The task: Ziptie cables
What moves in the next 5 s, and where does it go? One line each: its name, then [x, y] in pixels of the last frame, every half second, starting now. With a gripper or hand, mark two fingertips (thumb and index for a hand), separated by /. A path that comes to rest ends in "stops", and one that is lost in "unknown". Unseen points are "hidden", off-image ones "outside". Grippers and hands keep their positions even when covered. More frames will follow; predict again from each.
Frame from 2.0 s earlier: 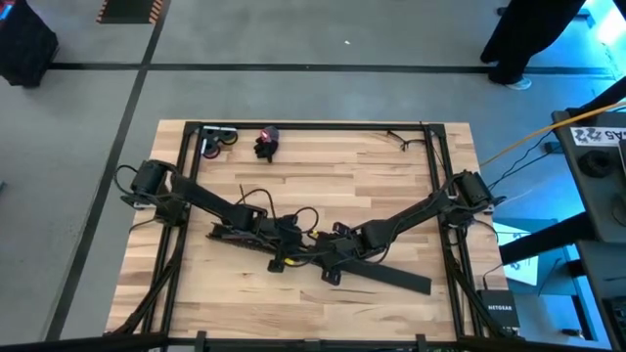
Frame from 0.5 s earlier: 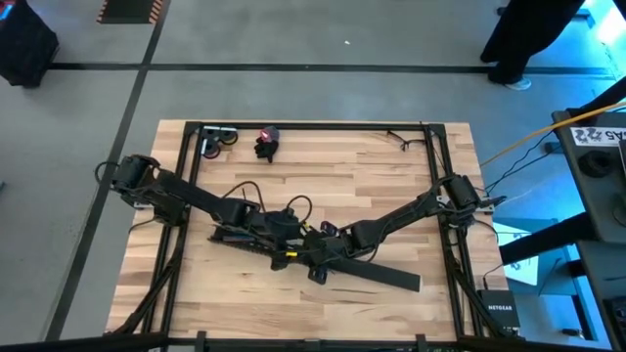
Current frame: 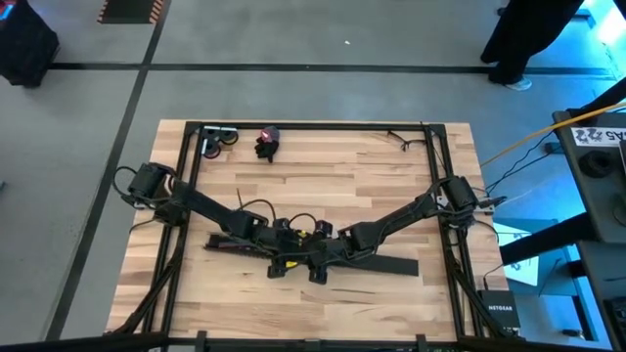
flat black duct cover: [354, 261] [353, 258] [353, 256] [352, 254] [351, 254] [350, 254] [348, 255] [342, 251] stops
bystander's hand: outside outside outside [576, 12]/[579, 16] outside outside [516, 8]/[520, 12] [498, 44]/[503, 51] [509, 41]/[513, 47] [511, 38]/[515, 44] [518, 37]/[520, 43]
robot's left gripper: [292, 250]/[290, 266] [293, 246]/[292, 264] [282, 226]/[282, 245] [274, 230]/[275, 249] [276, 245]/[272, 262] [285, 244]/[282, 261] [288, 248]/[286, 262] [295, 245]/[293, 261] [273, 238]/[271, 255] [276, 235]/[274, 253] [269, 233]/[267, 250]
robot's right gripper: [304, 259]/[307, 245] [303, 258]/[305, 244] [303, 258]/[305, 244] [303, 260]/[305, 245] [302, 259]/[303, 244] [300, 259]/[302, 244] [297, 257]/[299, 243] [292, 252]/[294, 238] stops

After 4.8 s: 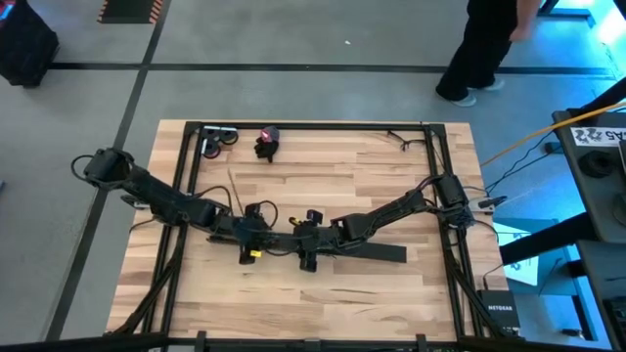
flat black duct cover: [342, 248] [343, 250] [342, 250] [341, 250] [338, 251] [334, 251] stops
bystander's hand: [511, 36]/[515, 42] [529, 38]/[529, 45] [546, 24]/[548, 31] [564, 11]/[566, 17] outside outside outside outside outside outside outside
robot's left gripper: [272, 230]/[270, 247] [272, 239]/[271, 253] [274, 242]/[272, 257] [275, 242]/[273, 256] [278, 241]/[276, 255] [283, 245]/[281, 260] [264, 240]/[262, 256] [263, 242]/[261, 257] [264, 243]/[262, 258] stops
robot's right gripper: [293, 250]/[296, 236] [292, 251]/[295, 237] [294, 255]/[296, 241] [290, 255]/[292, 241] [284, 254]/[286, 240] [283, 255]/[285, 241] [284, 255]/[286, 241] [284, 255]/[286, 241] [281, 255]/[283, 241] stops

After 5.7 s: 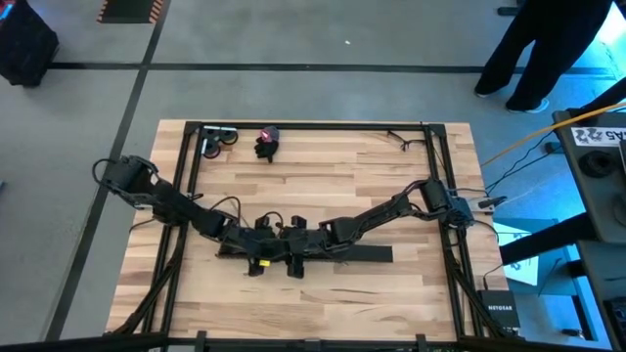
black slotted cable duct: [282, 252] [283, 251] [284, 250] [285, 250] [285, 250] [286, 249] [291, 253] [294, 254] [297, 253] [301, 252] [303, 251]
robot's left gripper: [281, 246]/[279, 262] [264, 240]/[262, 256] [267, 240]/[267, 254] [272, 242]/[270, 256] [263, 241]/[261, 259] [254, 239]/[253, 256] [267, 246]/[266, 258] [255, 245]/[254, 261] [251, 244]/[251, 259] [264, 245]/[263, 259] [250, 243]/[249, 258]

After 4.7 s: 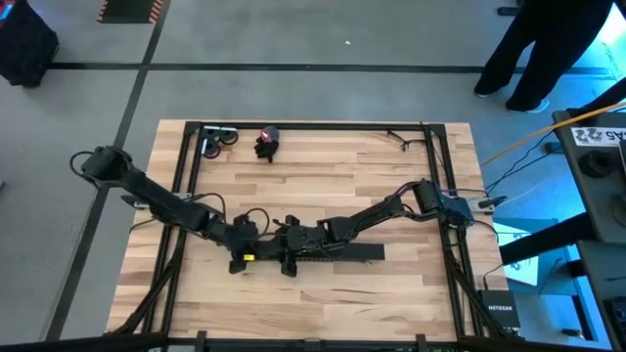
black slotted cable duct: [303, 251] [303, 251] [314, 252] [313, 251] [313, 251] [317, 252] [321, 253] stops

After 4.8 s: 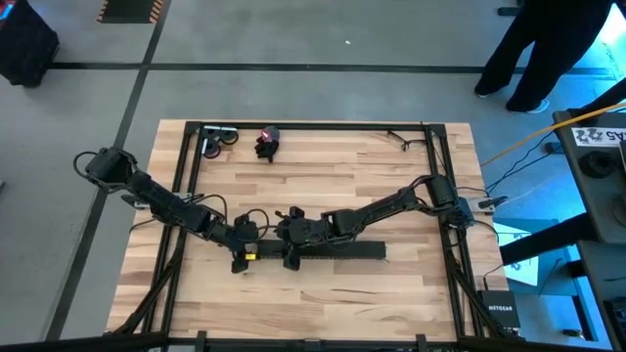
bystander's hand: outside outside [590, 40]/[593, 46] [542, 65]/[547, 71] [522, 71]/[526, 78] [519, 66]/[524, 73] [516, 62]/[521, 68] [525, 36]/[528, 44] [527, 22]/[524, 30] [529, 20]/[521, 23] outside
robot's left gripper: [259, 245]/[259, 260] [259, 243]/[260, 258] [260, 243]/[260, 258] [260, 243]/[260, 258] [260, 243]/[261, 257] [257, 244]/[261, 256] [254, 248]/[260, 259] [257, 248]/[261, 265] [260, 246]/[264, 263] [259, 249]/[261, 264] [249, 219]/[247, 235]
robot's right gripper: [271, 249]/[275, 231] [271, 248]/[275, 229] [271, 248]/[274, 229] [271, 248]/[274, 230] [271, 248]/[275, 230] [273, 249]/[276, 230] [273, 249]/[277, 230] [274, 249]/[278, 231] [275, 240]/[280, 220] [281, 230]/[286, 212] [296, 221]/[299, 207]

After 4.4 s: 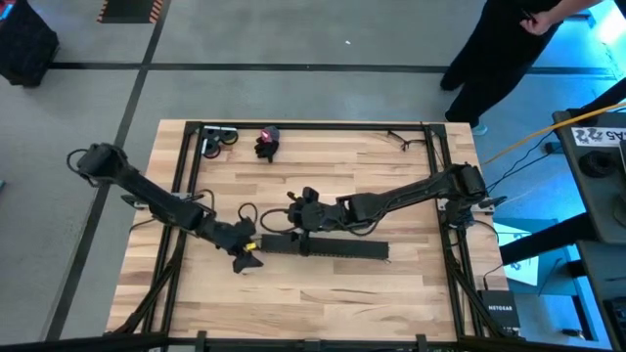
robot's left gripper: [259, 251]/[262, 266] [252, 227]/[250, 243] [243, 210]/[242, 222] [231, 208]/[231, 209] [229, 208]/[228, 210] [225, 210]/[224, 212] [236, 222]/[235, 224] [240, 215]/[239, 217] [241, 209]/[241, 211] stops
robot's right gripper: [280, 231]/[285, 212] [290, 224]/[293, 209] [321, 212]/[323, 205] [357, 199]/[357, 199] [361, 210]/[361, 208] [375, 207]/[375, 205] [383, 210]/[382, 208] [380, 214]/[380, 212] [388, 201]/[387, 199] [386, 196]/[386, 194] [386, 191]/[386, 189]

